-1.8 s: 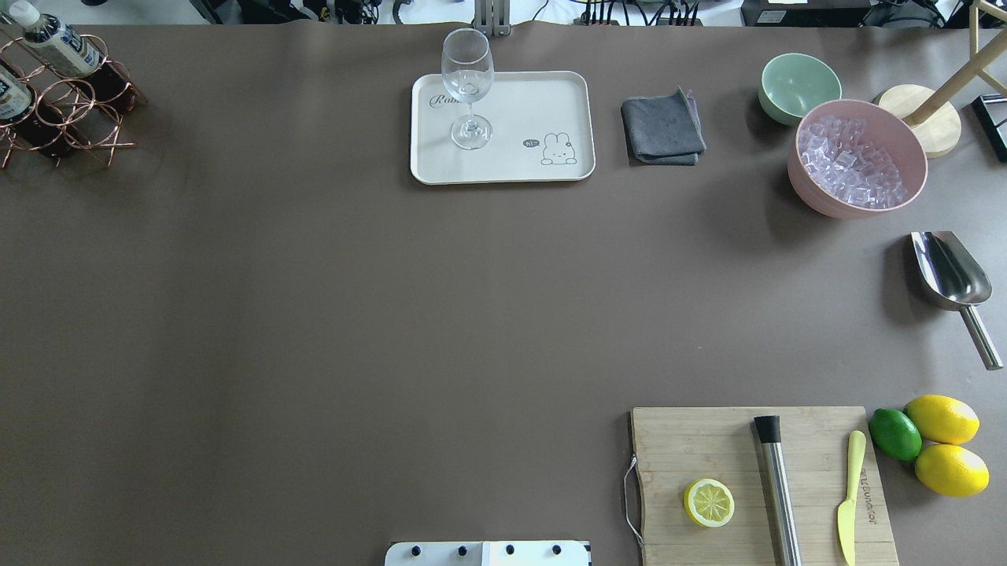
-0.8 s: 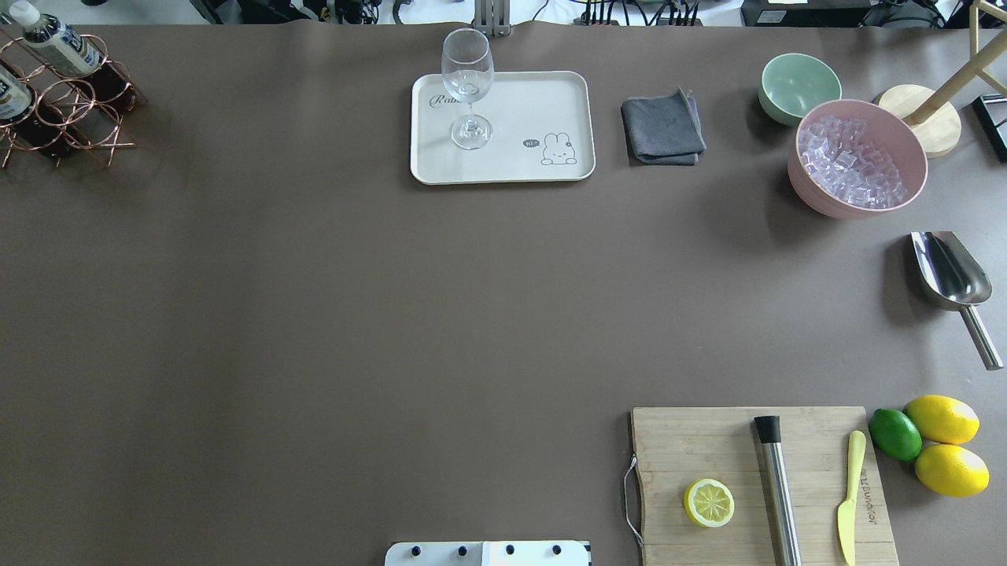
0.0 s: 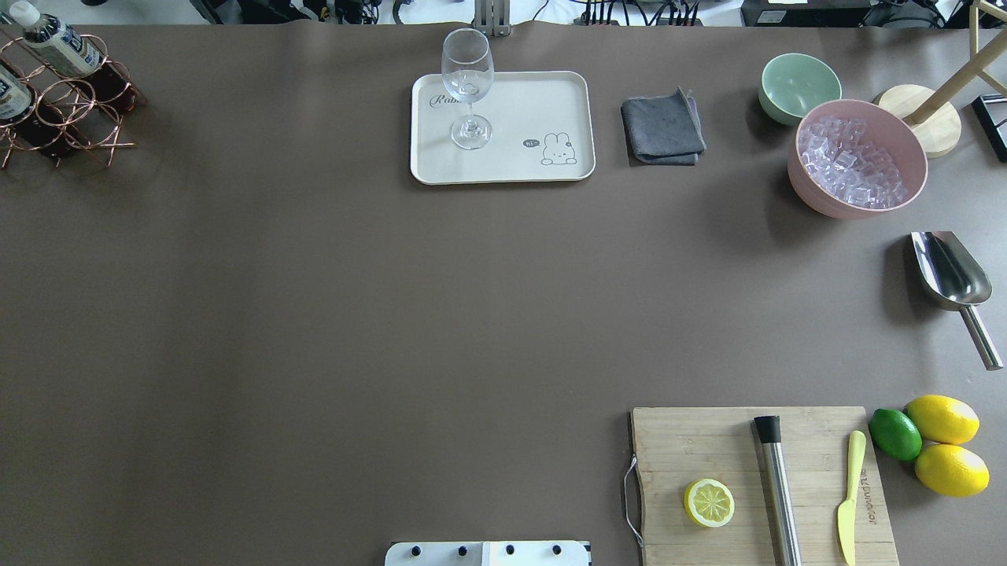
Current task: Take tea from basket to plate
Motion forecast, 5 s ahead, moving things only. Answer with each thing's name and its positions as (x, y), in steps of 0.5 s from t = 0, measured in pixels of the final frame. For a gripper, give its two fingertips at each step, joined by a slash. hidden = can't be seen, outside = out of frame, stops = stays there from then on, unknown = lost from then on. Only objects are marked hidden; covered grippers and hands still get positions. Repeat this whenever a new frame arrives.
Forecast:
robot's right gripper: outside outside (985, 186)/outside (953, 185)/outside (951, 187)/(1005, 178) (940, 189)/(994, 178) (882, 200)/(929, 183) (801, 196)/(839, 170) (720, 180)/(745, 141) (648, 171)/(666, 123) (634, 175)/(645, 120)

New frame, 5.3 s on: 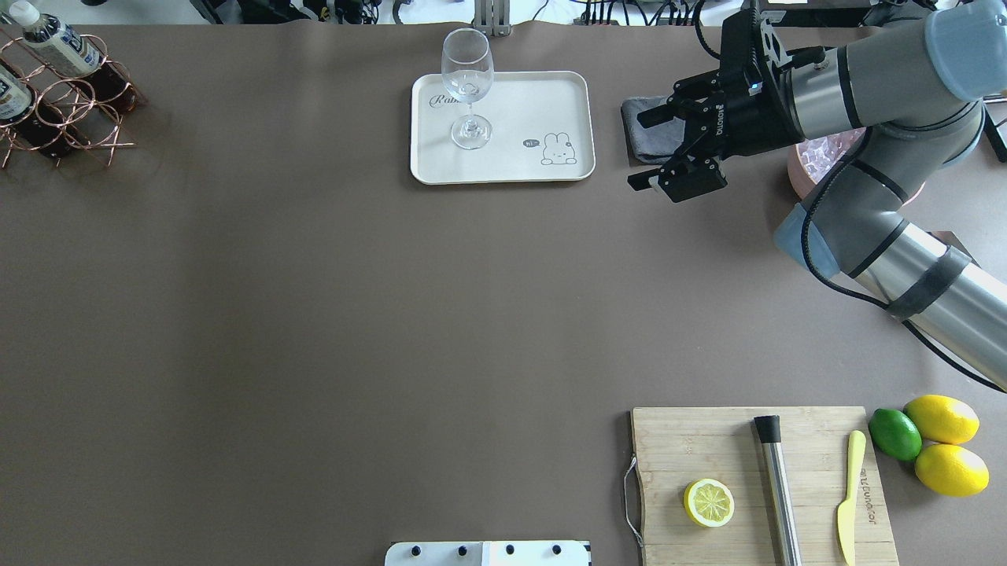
tea bottle with white cap: (74, 57) (74, 57) (97, 54) (125, 52) (278, 134) (432, 217) (579, 295) (577, 284) (574, 276) (564, 283) (555, 287)
copper wire basket: (47, 101) (47, 101) (64, 102) (85, 105) (230, 183) (375, 261) (514, 334) (512, 325) (508, 317) (499, 324) (493, 328)
tea bottle with white cap: (19, 107) (19, 107) (30, 106) (44, 107) (200, 192) (356, 276) (505, 357) (505, 347) (504, 340) (494, 346) (486, 350)
robot's left gripper: outside outside outside (65, 24)/(64, 4) (268, 107)/(266, 86) (477, 225)/(476, 204) (524, 263)/(524, 242) (513, 258)/(513, 238) (507, 259)/(507, 240) stops
robot's right gripper: (631, 181)/(640, 123) (628, 176)/(637, 115) (630, 175)/(639, 114) (644, 183)/(653, 121) (658, 190)/(666, 128) (660, 191)/(669, 129) (671, 196)/(680, 133) (666, 188)/(677, 124) (662, 185)/(673, 122) (650, 202)/(658, 137) (631, 223)/(637, 158)

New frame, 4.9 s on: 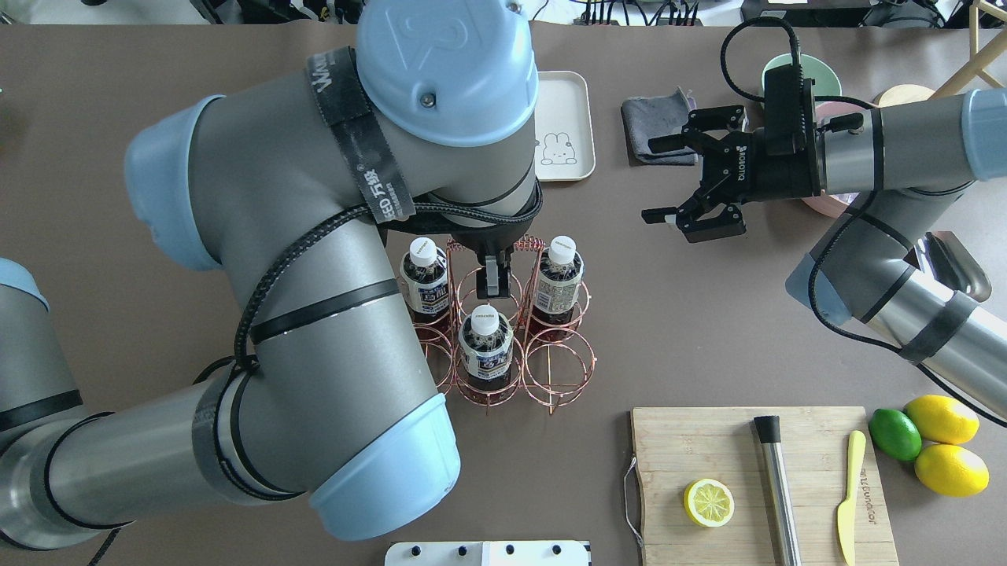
tea bottle with white cap: (555, 288) (555, 286) (555, 286) (556, 286) (566, 282) (564, 281) (570, 264) (576, 248) (595, 193) (634, 86) (630, 36)
copper wire basket: (493, 329) (493, 327) (493, 327) (493, 327) (503, 322) (501, 325) (507, 319) (512, 315) (512, 313) (505, 309) (441, 276)
tea bottle with white cap: (486, 351) (486, 349) (486, 349) (486, 349) (495, 343) (495, 345) (501, 340) (506, 337) (505, 335) (499, 332) (432, 298)
tea bottle with white cap: (426, 286) (426, 285) (426, 285) (427, 284) (437, 279) (435, 283) (441, 279) (446, 277) (445, 275) (438, 271) (377, 238)
robot's left gripper: (500, 261)/(500, 242) (498, 262)/(498, 242) (497, 262)/(497, 243) (498, 263)/(498, 243) (498, 263)/(498, 243) (498, 263)/(498, 244) (498, 263)/(498, 244) (498, 263)/(498, 244) (498, 264)/(498, 244) (470, 241)/(470, 221) (353, 176)/(354, 156)
robot's right gripper: (641, 214)/(647, 150) (599, 260)/(603, 198) (580, 287)/(583, 226) (559, 279)/(564, 218) (546, 275)/(552, 219) (543, 254)/(546, 231) (546, 243)/(548, 222) (556, 203)/(560, 180) (593, 98)/(599, 75) outside outside

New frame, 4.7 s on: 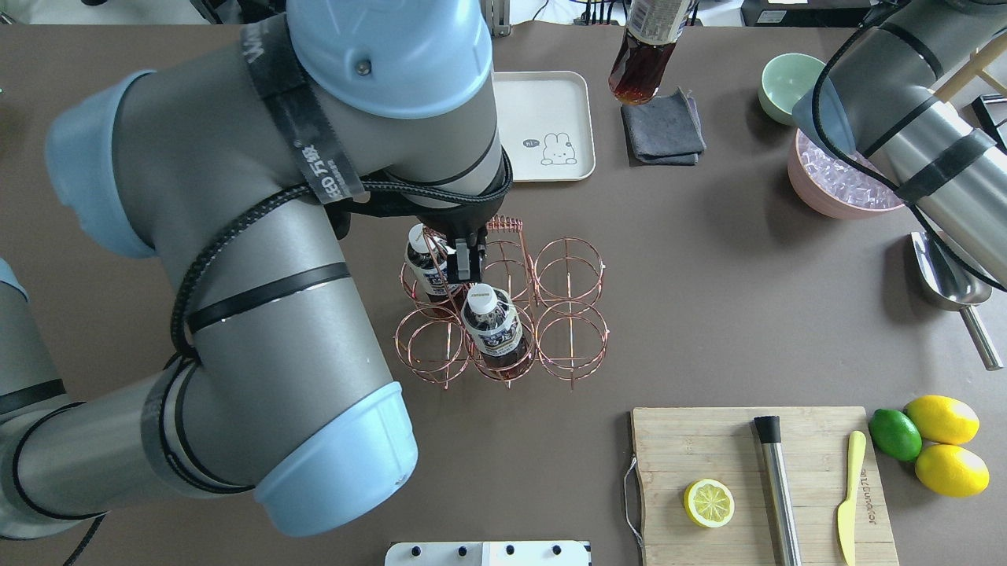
tea bottle with white cap: (653, 35) (608, 37) (573, 52) (557, 80) (552, 86) stops
copper wire basket: (502, 307) (386, 249) (268, 200) (186, 149) (123, 124) (72, 122) (55, 124) stops
tea bottle with white cap: (496, 330) (374, 268) (252, 216) (166, 162) (93, 128) (40, 128) (23, 133) stops
tea bottle with white cap: (434, 269) (324, 209) (208, 158) (119, 110) (52, 86) hidden hidden hidden hidden hidden hidden
robot's left gripper: (422, 215)/(422, 195) (278, 144)/(280, 124) (125, 77)/(126, 59) (45, 29)/(46, 13) outside outside outside outside outside outside outside
robot's right gripper: outside outside outside (547, 24)/(563, 12) (539, 30)/(557, 17) (531, 45)/(576, 7) (585, 17)/outside (657, 48)/(687, 8) (735, 121)/(762, 75) (878, 232)/(907, 192) (1002, 274)/outside

